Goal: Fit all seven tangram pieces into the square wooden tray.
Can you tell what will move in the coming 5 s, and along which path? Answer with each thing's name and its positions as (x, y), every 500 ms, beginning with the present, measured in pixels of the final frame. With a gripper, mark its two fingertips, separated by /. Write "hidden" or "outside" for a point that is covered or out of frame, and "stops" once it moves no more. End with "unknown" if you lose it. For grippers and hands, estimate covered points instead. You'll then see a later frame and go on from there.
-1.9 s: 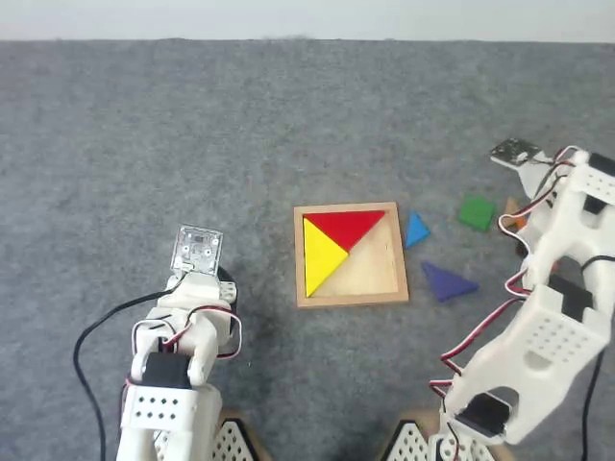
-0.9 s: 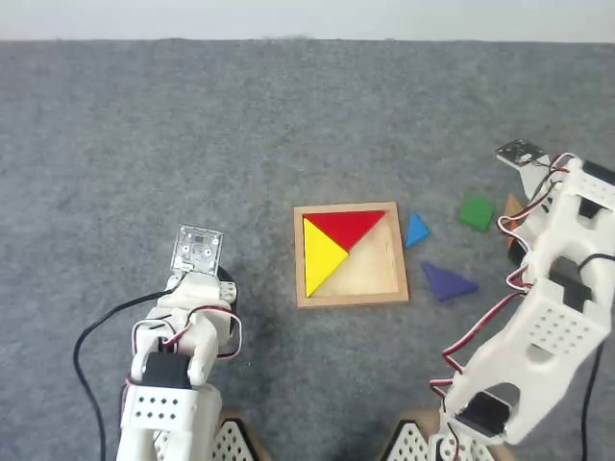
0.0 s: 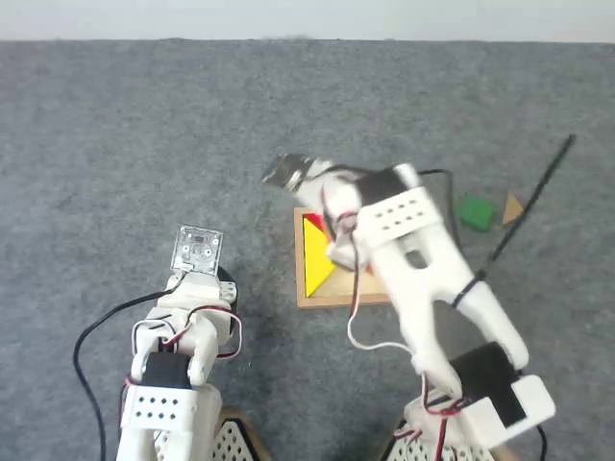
orange parallelogram: (360, 252) (362, 249) (371, 241) (377, 237) (379, 238) (381, 241) stops
right gripper: (353, 259)/(368, 244) (354, 256)/(371, 242) (362, 245)/(382, 237) (366, 238)/(388, 234) (368, 239)/(390, 235) (367, 239)/(393, 235) (368, 236)/(396, 230) (414, 232)/(442, 228) (466, 237)/(493, 235) (477, 222)/(504, 222) (491, 217)/(517, 219)

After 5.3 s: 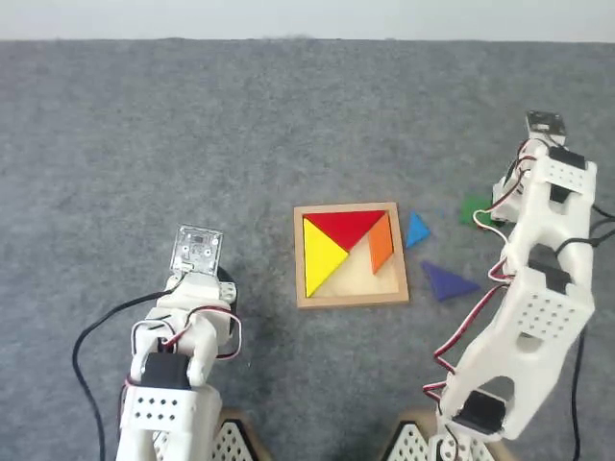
small brown triangle: hidden hidden hidden hidden hidden hidden hidden (459, 211) (367, 221) hidden (363, 265)
right gripper: (500, 218)/(526, 221) (499, 213)/(522, 216) (492, 205)/(513, 207) (481, 193)/(506, 195) (485, 198)/(512, 201) (493, 203)/(518, 207) (495, 204)/(513, 209) (448, 203)/(468, 205) (357, 226)/(376, 219) (352, 255)/(370, 246) (352, 261)/(370, 253)

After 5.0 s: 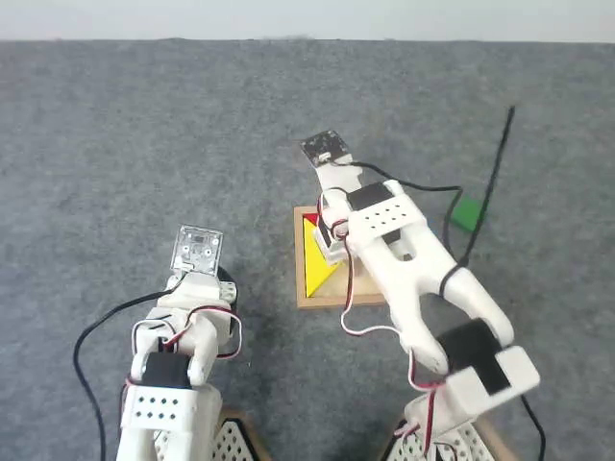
square wooden tray: (351, 255) (351, 255) (351, 255) (351, 255) (350, 254) (348, 252) (347, 251) (343, 241) (339, 231) stops
right gripper: (352, 261)/(370, 253) (355, 255)/(376, 247) (380, 272)/(400, 263) (379, 287)/(398, 277) (374, 291)/(393, 280) (366, 287)/(384, 276) (357, 283)/(376, 272) (356, 264)/(375, 253) (355, 244)/(373, 235) (355, 234)/(373, 225) (356, 244)/(375, 235)

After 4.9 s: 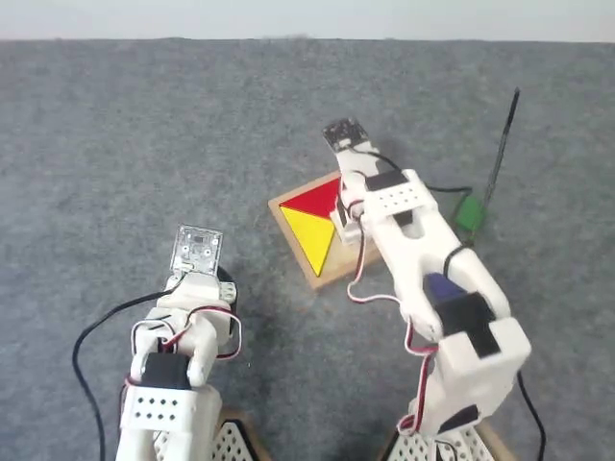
green square: (469, 214) (469, 214) (469, 214) (469, 214) (469, 214) (468, 214) (465, 215) (462, 216) (453, 211) (456, 229) (449, 241)
square wooden tray: (336, 224) (347, 241) (349, 246) stops
right gripper: (356, 236)/(374, 228) (360, 274)/(379, 265) (363, 278)/(381, 268) (398, 251)/(420, 246) (432, 224)/(458, 224) (451, 209)/(480, 212) (447, 211)/(478, 214) (444, 213)/(477, 217) (434, 207)/(468, 209) (442, 216)/(473, 219) (440, 219)/(470, 222)

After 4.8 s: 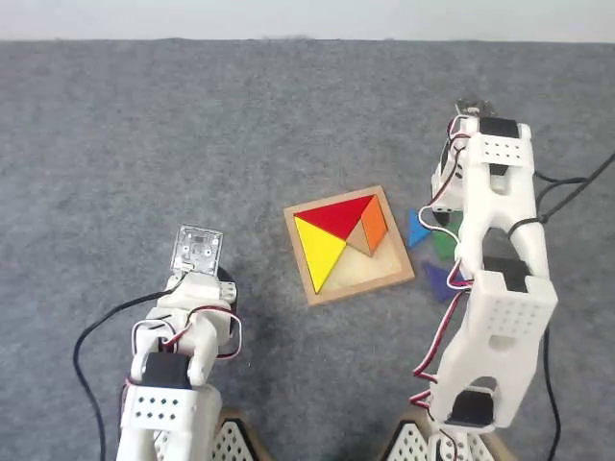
green square: (449, 241) (449, 241) (448, 242) (447, 245) (440, 240) (390, 239) (358, 258) (357, 265) stops
right gripper: (441, 217)/(471, 220) (437, 223)/(468, 225) (432, 232)/(466, 230) (427, 245)/(462, 235) (424, 244)/(456, 234) (376, 246)/(405, 231) (346, 267)/(371, 247) (345, 276)/(368, 254) (343, 276)/(372, 250) (336, 258)/(365, 235) (336, 256)/(365, 234)

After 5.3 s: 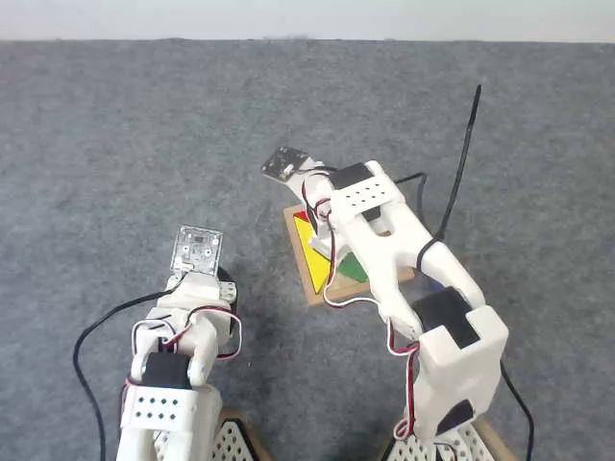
purple triangle: (446, 282) hidden hidden hidden hidden (459, 290) (465, 291) hidden hidden (460, 287) (458, 289)
right gripper: (336, 257)/(365, 235) (376, 271)/(405, 250) (415, 285)/(444, 266) (439, 291)/(468, 273) (438, 286)/(467, 269) (445, 279)/(474, 262) (450, 284)/(479, 267) (442, 299)/(471, 283) (435, 286)/(463, 269) (427, 278)/(456, 260) (434, 291)/(463, 274)

